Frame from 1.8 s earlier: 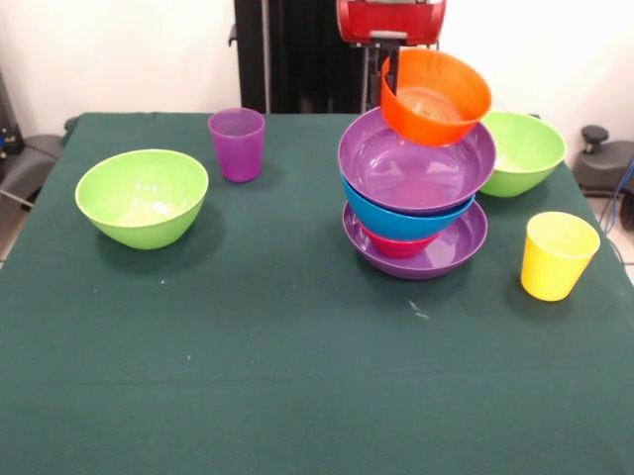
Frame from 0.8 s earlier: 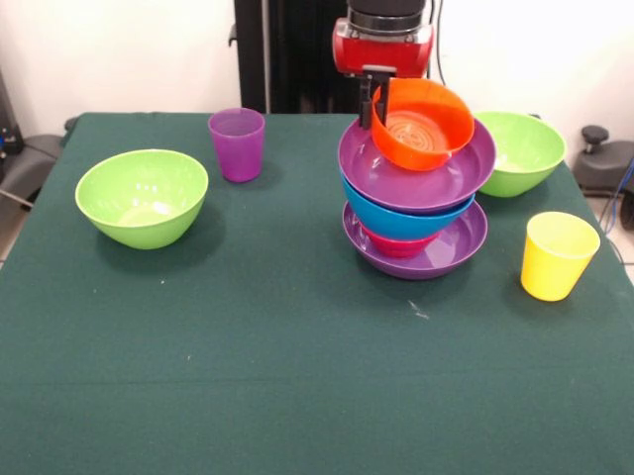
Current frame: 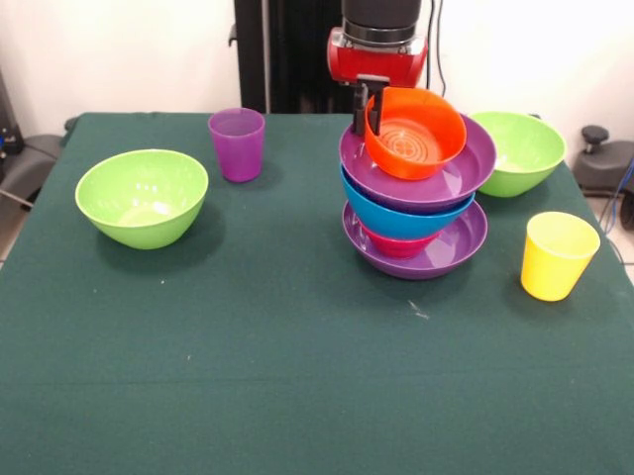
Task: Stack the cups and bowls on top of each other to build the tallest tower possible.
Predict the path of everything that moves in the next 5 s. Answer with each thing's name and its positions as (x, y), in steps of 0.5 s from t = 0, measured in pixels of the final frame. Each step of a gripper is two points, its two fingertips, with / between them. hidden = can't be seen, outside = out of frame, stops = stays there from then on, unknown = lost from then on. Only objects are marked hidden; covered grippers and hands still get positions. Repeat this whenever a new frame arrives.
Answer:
orange bowl: (415, 134) (412, 134) (412, 134) (414, 134) (419, 138) (430, 142) (435, 143) (433, 141) (430, 137) (413, 150) (404, 157)
gripper: (368, 135)/(368, 135) (366, 135)/(366, 135) (363, 136)/(363, 136) (366, 136)/(366, 136) (368, 140)/(368, 140) (379, 147)/(379, 147) (383, 148)/(383, 148) (380, 146)/(380, 146) (379, 141)/(379, 141) (390, 132)/(364, 128) (393, 133)/(357, 128)

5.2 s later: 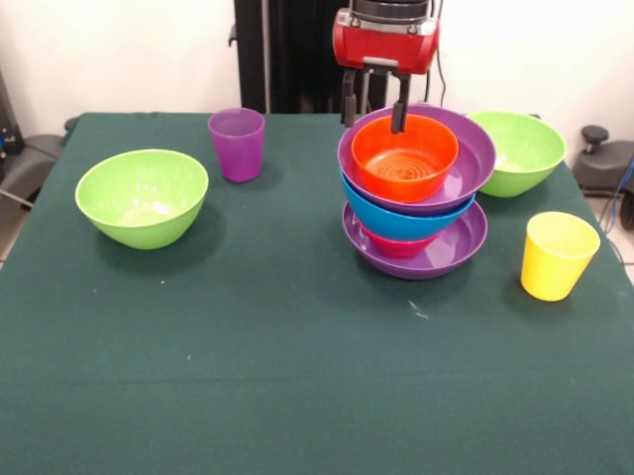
gripper: (393, 131)/(356, 125) (336, 116)/(300, 110) (217, 103)/(187, 95) (168, 119)/(141, 110) (214, 163)/(186, 157) (240, 173)/(213, 169) (256, 178)/(228, 174) (267, 179)/(239, 176) (266, 180)/(237, 177) (240, 178)/(213, 175) (241, 181)/(214, 179)

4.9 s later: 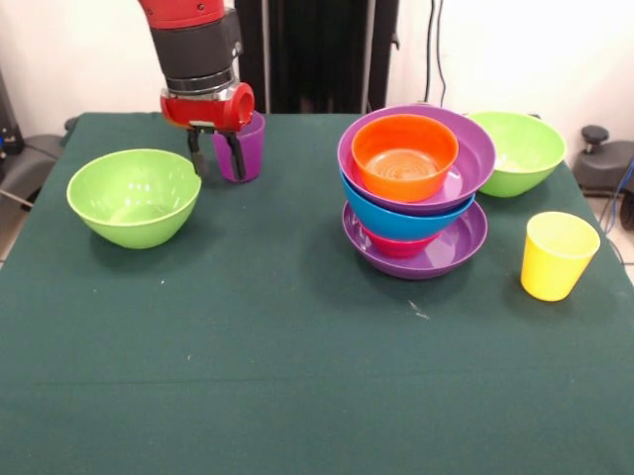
light green bowl: (135, 198) (149, 185) (143, 186) (125, 191) (123, 192) (123, 192) (131, 189) (149, 183) (148, 184) (115, 197) (115, 197)
gripper: (239, 179)/(211, 176) (252, 189)/(225, 187) (249, 188)/(221, 186) (221, 179)/(192, 177) (204, 172)/(174, 169) (209, 179)/(180, 177) (230, 189)/(201, 188) (246, 194)/(218, 193) (241, 192)/(213, 192) (200, 179)/(170, 177) (193, 175)/(163, 173)

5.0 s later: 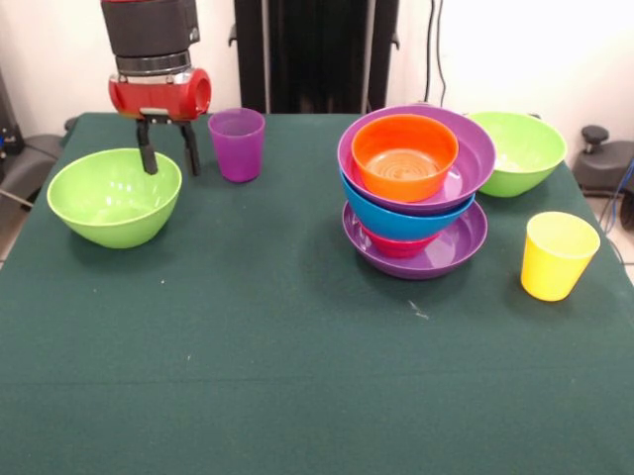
light green bowl: (115, 197) (115, 197) (116, 195) (116, 195) (116, 195) (114, 195) (103, 198) (83, 204) (79, 178) (107, 120) (182, 80)
gripper: (192, 175)/(162, 173) (207, 183)/(178, 181) (209, 194)/(180, 193) (193, 200)/(162, 198) (174, 207)/(144, 204) (180, 234)/(152, 231) (172, 231)/(151, 229) (137, 221)/(135, 221) (126, 190)/(126, 190) (156, 129)/(156, 129) (244, 90)/(244, 90)

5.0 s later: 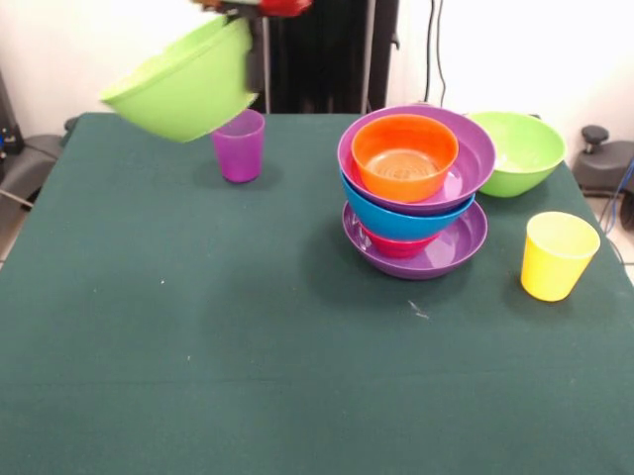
light green bowl: (182, 80) (280, 77) (327, 67) (353, 57) (371, 56) (376, 67) (357, 81) (350, 77) (363, 73) (376, 82) (371, 95)
gripper: (241, 91)/(241, 91) (348, 85)/(348, 85) (404, 82)/(404, 82) (415, 70)/(415, 70) (437, 70)/(437, 70) (436, 85)/(436, 85) (415, 99)/(415, 99) (404, 96)/(404, 96) (418, 90)/(418, 90) (435, 100)/(435, 100) (426, 116)/(426, 116)

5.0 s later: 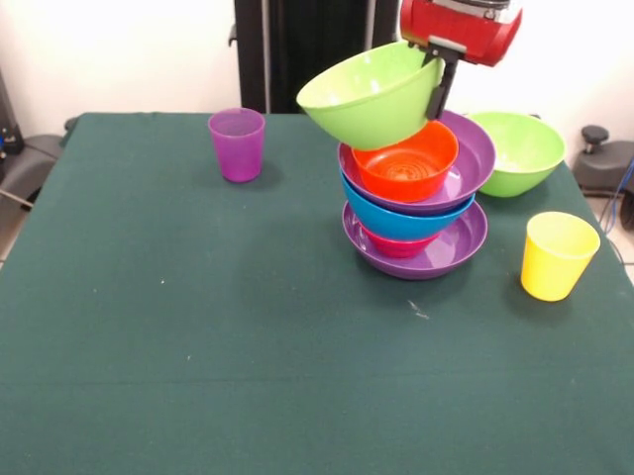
light green bowl: (371, 95) (376, 106) (388, 124) (392, 132) stops
gripper: (426, 116)/(426, 116) (442, 126)/(415, 115) (478, 125)/(439, 111) (485, 120)/(445, 106) (407, 82)/(367, 68) (273, 12)/outside outside (398, 12)/(359, 2) (437, 53)/(394, 42) (471, 127)/(426, 114) (482, 186)/(436, 170)

